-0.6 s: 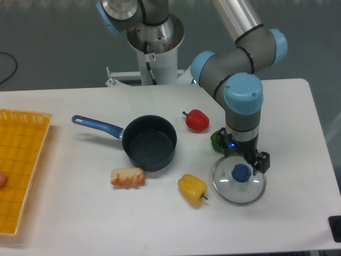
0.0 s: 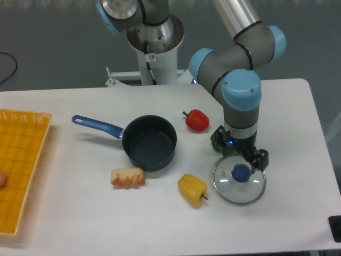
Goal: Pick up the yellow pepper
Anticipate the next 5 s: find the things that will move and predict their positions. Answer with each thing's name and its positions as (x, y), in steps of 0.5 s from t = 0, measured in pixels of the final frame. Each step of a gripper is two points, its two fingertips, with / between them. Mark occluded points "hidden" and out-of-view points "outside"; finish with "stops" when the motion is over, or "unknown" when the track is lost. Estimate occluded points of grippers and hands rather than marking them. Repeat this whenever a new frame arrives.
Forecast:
yellow bell pepper: (192, 190) (192, 190) (192, 190) (192, 190) (192, 190) (192, 190) (192, 190) (192, 190) (193, 193) (193, 192) (199, 183)
gripper: (254, 171)/(227, 155) (251, 169)/(223, 156) (250, 170)/(219, 163) (233, 162)/(204, 169) (231, 168)/(208, 187) (219, 179)/(197, 199) (214, 181)/(192, 200) (209, 183)/(189, 201) (203, 186)/(187, 199) (202, 187)/(186, 197) (207, 184)/(188, 186)

